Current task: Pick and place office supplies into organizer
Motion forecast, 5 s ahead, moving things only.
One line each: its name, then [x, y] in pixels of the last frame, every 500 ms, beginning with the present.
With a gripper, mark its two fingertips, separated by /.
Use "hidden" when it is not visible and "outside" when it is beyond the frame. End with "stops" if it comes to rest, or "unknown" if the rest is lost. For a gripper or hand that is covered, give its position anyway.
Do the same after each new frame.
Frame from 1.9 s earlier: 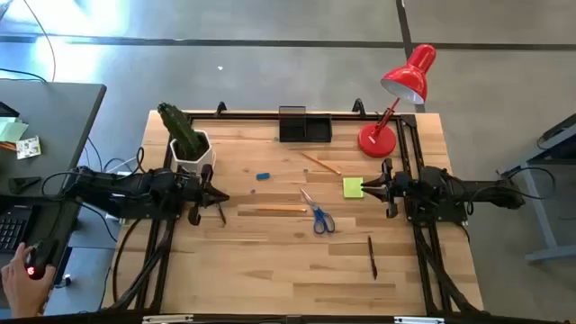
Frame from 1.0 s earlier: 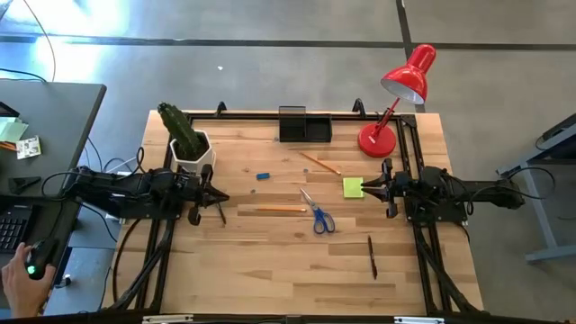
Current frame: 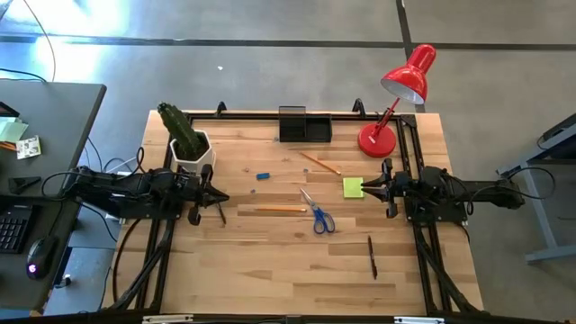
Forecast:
robot's left gripper: [229, 198]/[229, 199] [229, 198]/[229, 199] [230, 195]/[230, 196] [230, 196]/[230, 196] [229, 195]/[229, 195] [228, 187]/[228, 187] [239, 185]/[239, 189] [268, 198]/[267, 204] [285, 205]/[284, 211] [286, 206]/[285, 210] [283, 205]/[283, 205]
robot's right gripper: [361, 189]/[360, 186] [361, 189]/[360, 186] [361, 189]/[360, 186] [361, 188]/[360, 185] [361, 188]/[361, 185] [362, 185]/[361, 183] [358, 184]/[358, 180] [353, 184]/[353, 179] [348, 192]/[348, 187] [348, 210]/[348, 205] [362, 233]/[364, 229]

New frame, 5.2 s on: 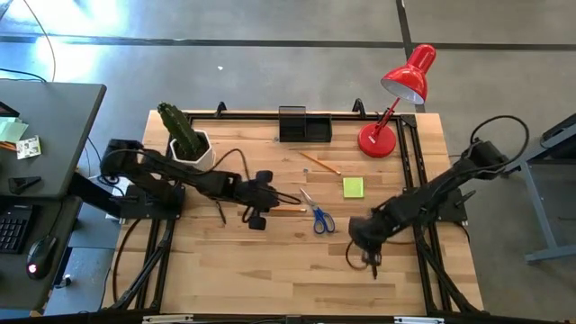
black pen: [372, 257] [372, 257] [372, 257] [372, 257] [372, 257] [372, 258] [367, 255] [343, 239] hidden [290, 115] [296, 107]
robot's left gripper: [279, 203]/[279, 204] [276, 211]/[276, 212] [274, 226]/[274, 227] [272, 228]/[272, 229] [270, 228]/[270, 229] [271, 228]/[271, 229] [271, 228]/[271, 229] [270, 229]/[270, 230] [262, 230]/[262, 231] stops
robot's right gripper: [365, 250]/[366, 245] [371, 249]/[367, 244] [376, 257]/[370, 252] [377, 261]/[370, 257] [376, 264]/[371, 261] [374, 263]/[371, 261] [368, 260]/[366, 259] [332, 235]/[331, 233] [286, 168]/[287, 166] [288, 112]/[289, 110] [295, 103]/[296, 102]

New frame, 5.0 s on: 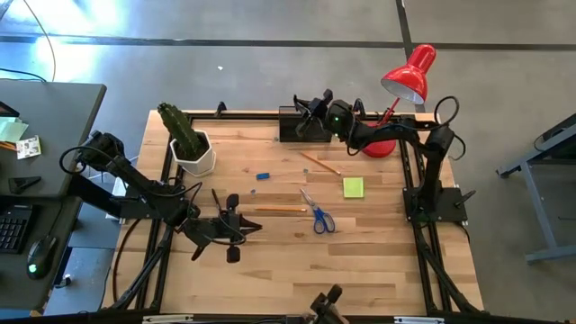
black pen: [296, 107] [299, 108] [297, 112] [295, 118] stops
robot's left gripper: [262, 227]/[262, 227] [262, 226]/[262, 226] [262, 220]/[262, 221] [262, 222]/[262, 222] [262, 222]/[262, 222] [259, 221]/[259, 222] [235, 217]/[235, 218] [210, 202]/[219, 206] [207, 199]/[218, 201] [214, 203]/[222, 203] [212, 203]/[220, 203]
robot's right gripper: [295, 103]/[296, 102] [297, 104]/[299, 102] [297, 107]/[299, 105] [296, 109]/[300, 105] [291, 112]/[296, 106] [296, 147]/[298, 139] [297, 194]/[298, 186] [301, 207]/[302, 199] [298, 209]/[298, 200] stops

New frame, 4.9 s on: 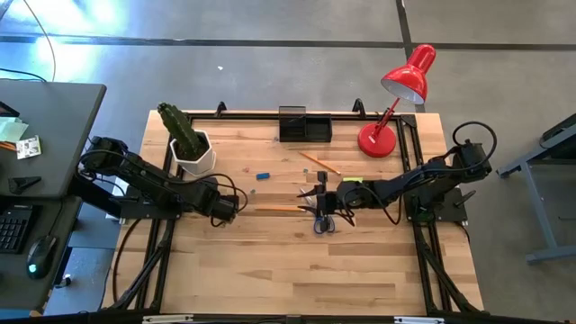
dark grey pen: [219, 206] [219, 206] [219, 206] [219, 206] hidden hidden hidden [237, 200] [253, 192] [268, 200] [273, 207]
robot's left gripper: [213, 203]/[220, 203] [213, 204]/[221, 204] [213, 204]/[221, 205] [213, 205]/[220, 205] [217, 206]/[219, 206] [218, 208]/[221, 209] [222, 206]/[222, 207] [230, 202]/[231, 202] [255, 190]/[256, 191] [272, 201]/[273, 202] [274, 208]/[273, 209]
robot's right gripper: [298, 206]/[297, 197] [298, 206]/[297, 197] [298, 206]/[298, 198] [298, 206]/[298, 198] [299, 206]/[298, 198] [299, 205]/[298, 197] [299, 202]/[298, 194] [298, 198]/[299, 190] [306, 197]/[306, 188] [308, 203]/[307, 195] [287, 210]/[285, 202]

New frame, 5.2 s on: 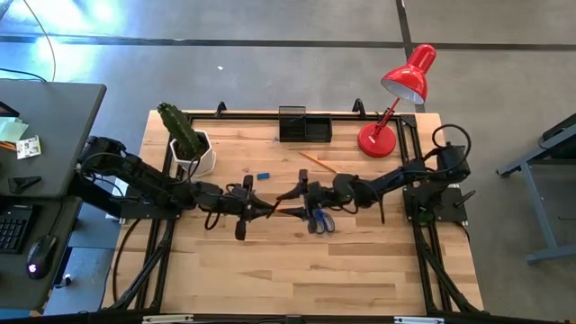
dark grey pen: [274, 208] [274, 210] [273, 208] [274, 193] [284, 147] [288, 133] [293, 119] stops
robot's left gripper: [274, 209]/[274, 211] [275, 209]/[274, 211] [274, 206]/[274, 209] [272, 200]/[272, 208] [267, 189]/[270, 202] [268, 191]/[270, 200] [268, 193]/[270, 202] [269, 197]/[270, 206] stops
robot's right gripper: [279, 210]/[277, 200] [276, 210]/[274, 199] [275, 205]/[275, 204] [275, 193]/[275, 192] [288, 131]/[289, 130] [305, 100]/[306, 99] [303, 104]/[305, 103] [302, 111]/[303, 108] [298, 120]/[299, 117] [302, 157]/[302, 153] [306, 163]/[306, 159]

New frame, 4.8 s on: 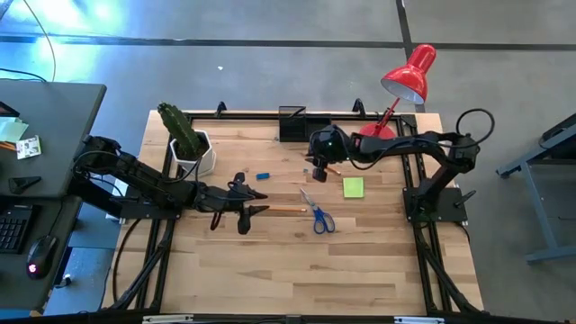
robot's right gripper: [305, 160]/[306, 157] [305, 167]/[305, 164] [305, 169]/[305, 166] [304, 171]/[304, 167] [305, 182]/[305, 178] [306, 173]/[308, 165] [304, 169]/[305, 163] [306, 173]/[307, 167] stops

